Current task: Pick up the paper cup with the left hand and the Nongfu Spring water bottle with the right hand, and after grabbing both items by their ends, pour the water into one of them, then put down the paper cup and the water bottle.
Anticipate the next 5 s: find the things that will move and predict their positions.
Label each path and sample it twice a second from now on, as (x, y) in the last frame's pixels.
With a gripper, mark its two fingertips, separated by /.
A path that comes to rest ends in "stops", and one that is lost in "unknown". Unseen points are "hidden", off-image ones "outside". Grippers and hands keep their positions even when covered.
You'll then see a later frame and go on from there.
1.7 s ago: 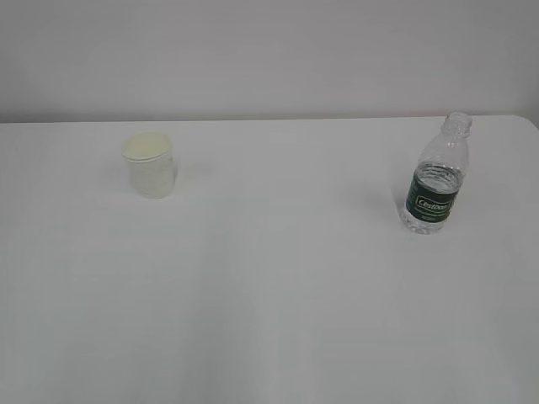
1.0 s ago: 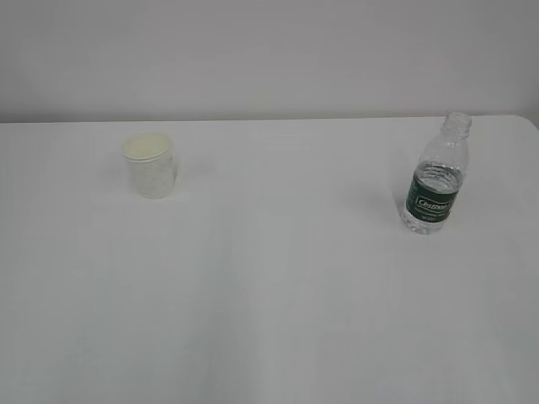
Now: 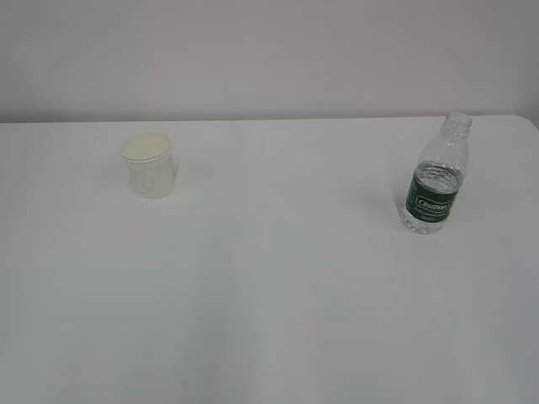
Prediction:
robot's left gripper: outside outside outside outside outside outside outside/(23, 57) (16, 72)/(56, 72) (23, 101)/(61, 100) (6, 133)/(44, 133) (45, 148)/(79, 148)

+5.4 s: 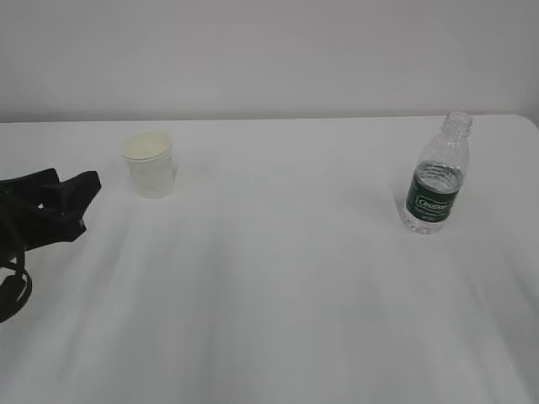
robot's left gripper: (66, 176)/(98, 178) (88, 194)/(118, 199) (87, 194)/(119, 199) (83, 194)/(124, 201) (87, 204)/(127, 212) stops
robot's right gripper: outside outside (496, 237)/outside (467, 266)/(515, 261) (449, 235)/(495, 230) (433, 230)/(476, 225) (420, 220)/(460, 217) (414, 203)/(453, 200) (407, 200)/(444, 197) (404, 190)/(441, 187) (405, 190)/(440, 187)

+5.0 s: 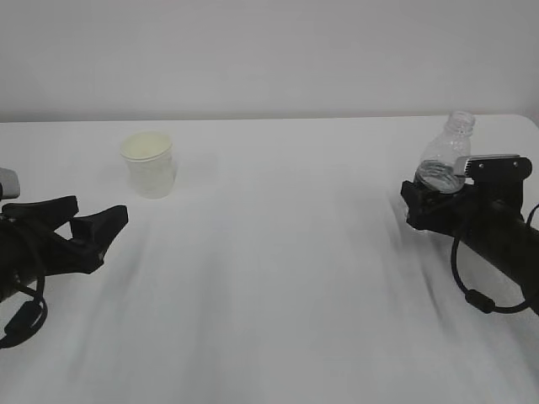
clear water bottle with green label: (440, 175) (442, 175) (442, 176) (442, 178) (470, 180) (491, 196) (502, 202) (505, 201) (510, 199) stops
robot's left gripper: (86, 204)/(126, 211) (86, 204)/(126, 211) (85, 204)/(125, 211) (85, 204)/(125, 211) (84, 204)/(125, 211) (84, 204)/(125, 211) (73, 208)/(121, 212) (105, 195)/(149, 198) (134, 193)/(174, 197) (140, 183)/(179, 186) (146, 175)/(184, 177)
robot's right gripper: (406, 190)/(440, 187) (408, 190)/(438, 187) (407, 190)/(436, 187) (408, 195)/(437, 190) (431, 196)/(463, 191) (448, 219)/(483, 213) (456, 222)/(491, 215) (456, 222)/(492, 214) (463, 220)/(499, 212) stops

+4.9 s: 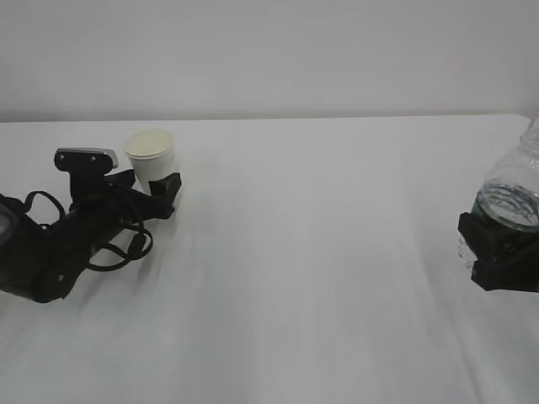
white paper cup: (152, 161) (153, 160) (153, 160) (153, 160) (153, 160) (156, 160) (158, 161) (157, 162) (153, 163) (151, 157) (167, 146)
robot's left gripper: (145, 176)/(184, 178) (142, 176)/(181, 176) (141, 173)/(180, 174) (151, 165)/(189, 167) (153, 164)/(191, 166) (159, 164)/(189, 167) (161, 164)/(190, 167) (161, 165)/(191, 167) (154, 169)/(184, 172) (151, 156)/(182, 161) (174, 146)/(202, 158)

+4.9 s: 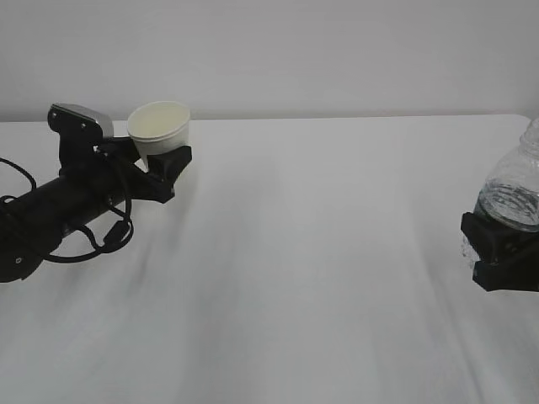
white paper cup: (162, 141) (192, 173) (236, 208) (288, 240) (295, 241) (318, 243) (365, 247) (372, 257) (379, 266) (389, 271) (402, 274)
clear water bottle with green label: (512, 199) (512, 199) (512, 199) (512, 199) (521, 198) (535, 200) (537, 212) (537, 211) (537, 209) (537, 211) (536, 215)
robot's left gripper: (167, 142)/(195, 153) (206, 170)/(228, 187) (245, 209)/(260, 231) (301, 241)/(317, 271) (300, 236)/(317, 265) (326, 253)/(344, 285) (370, 245)/(391, 281) (381, 259)/(402, 298) (383, 272)/(402, 310) (388, 269)/(407, 308) (411, 280)/(430, 323)
robot's right gripper: (466, 220)/(503, 211) (466, 220)/(503, 211) (466, 220)/(503, 211) (465, 220)/(501, 211) (476, 208)/(515, 198) (501, 214)/outside (512, 222)/outside (513, 214)/outside (514, 225)/outside (516, 232)/outside (518, 235)/outside

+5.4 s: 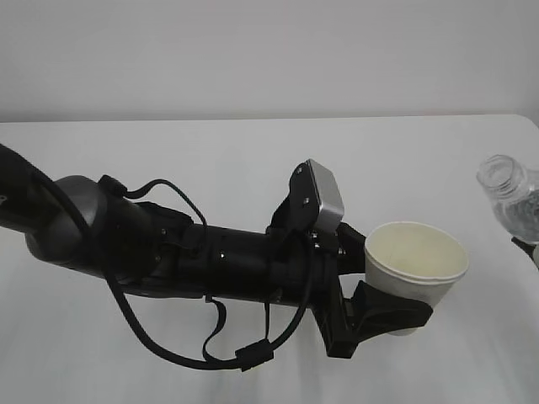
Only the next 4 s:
white paper cup: (413, 276) (419, 273) (422, 269) (424, 268) (425, 270) stops
clear water bottle with green label: (535, 218) (535, 219) (535, 212) (536, 202) (536, 194) (536, 191) (536, 185) (536, 184) (536, 180)
robot's left gripper: (414, 276)/(435, 318) (422, 272)/(445, 313) (425, 269)/(448, 309) (428, 267)/(451, 308) (429, 268)/(451, 309) stops
robot's right gripper: (520, 237)/outside (522, 234)/outside (523, 224)/outside (523, 207)/outside (525, 199)/outside (530, 192)/outside (531, 187)/outside (533, 182)/outside (534, 176)/outside

